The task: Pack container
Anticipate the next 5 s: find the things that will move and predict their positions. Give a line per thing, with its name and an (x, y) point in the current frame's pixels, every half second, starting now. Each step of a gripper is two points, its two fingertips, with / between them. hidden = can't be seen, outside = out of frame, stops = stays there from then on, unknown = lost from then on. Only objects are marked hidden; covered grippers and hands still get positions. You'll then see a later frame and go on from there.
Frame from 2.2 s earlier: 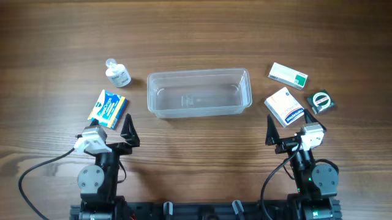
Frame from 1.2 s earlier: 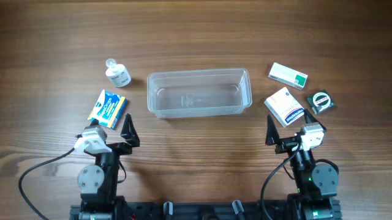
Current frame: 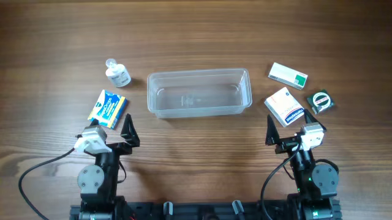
left gripper: (95, 119)/(128, 114) (95, 119)/(128, 114) (95, 119)/(128, 114) (95, 119)/(128, 114) (95, 119)/(128, 114) (95, 119)/(128, 114) (95, 119)/(128, 114) (95, 119)/(128, 114) (96, 115)/(129, 109) (99, 106)/(132, 99) (102, 97)/(134, 88)

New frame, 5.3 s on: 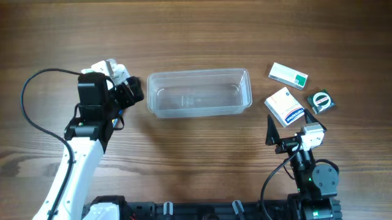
left gripper: (104, 92)/(136, 81) (100, 97)/(132, 91) (96, 103)/(128, 101) (69, 120)/(92, 108) (68, 124)/(86, 111) (79, 124)/(94, 115) (62, 110)/(83, 103) (72, 97)/(95, 89) (94, 101)/(121, 94) (98, 105)/(127, 102) (99, 104)/(129, 102)

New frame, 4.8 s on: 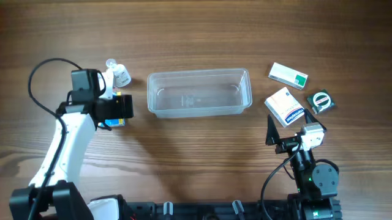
left gripper: (100, 108)/(130, 106) (97, 100)/(126, 98) (95, 94)/(123, 92) (95, 97)/(123, 95) (91, 102)/(116, 99) (92, 100)/(117, 97) (93, 99)/(119, 96) (98, 99)/(126, 96) (98, 100)/(125, 97) (98, 105)/(126, 101) (98, 110)/(126, 107)

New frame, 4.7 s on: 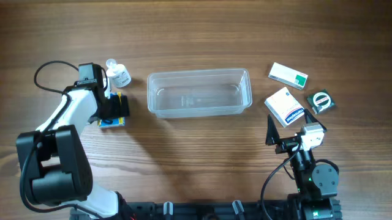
blue and yellow VapoDrops box: (111, 110) (111, 110) (109, 113) (115, 104) (152, 91) (204, 70) (215, 67) (201, 75) (199, 82) (196, 87) (192, 94)
left gripper: (98, 110)/(127, 107) (97, 110)/(125, 107) (96, 112)/(123, 109) (101, 108)/(128, 104) (137, 97)/(165, 97) (189, 80)/(215, 83) (202, 74)/(228, 76) (189, 78)/(215, 79) (187, 84)/(213, 84) (184, 90)/(211, 88) (181, 95)/(208, 94)

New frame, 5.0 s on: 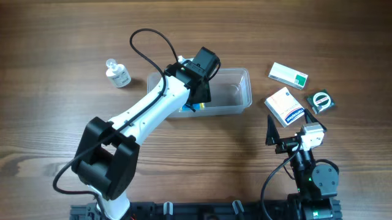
left gripper: (181, 95)/(208, 94) (180, 95)/(213, 94) (182, 94)/(209, 92) (181, 96)/(205, 94) (183, 97)/(205, 94) (167, 82)/(189, 78) (139, 78)/(160, 70) (102, 81)/(122, 69) (66, 84)/(85, 68) stops
right gripper: (269, 114)/(306, 109) (269, 114)/(306, 109) (269, 114)/(306, 109) (269, 114)/(306, 109) (269, 114)/(306, 109) (269, 114)/(306, 109) (269, 114)/(306, 109) (269, 114)/(306, 109) (269, 114)/(306, 109) (269, 87)/(311, 86) (270, 87)/(311, 85)

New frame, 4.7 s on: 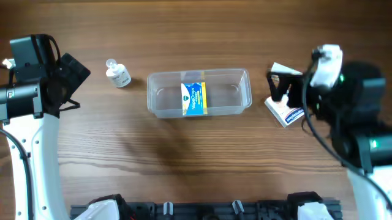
white Hansaplast bandage box: (285, 107) (285, 107) (285, 107) (284, 107) (283, 107) (281, 108) (278, 108) (277, 108) (279, 107) (263, 94) (242, 78)
right gripper: (269, 76)/(314, 77) (271, 94)/(309, 90) (272, 112)/(304, 103) (271, 114)/(301, 105) (271, 114)/(300, 105) (269, 115)/(297, 108) (267, 113)/(295, 109) (264, 112)/(292, 108) (266, 110)/(293, 107) (251, 99)/(277, 96) (230, 86)/(256, 82)

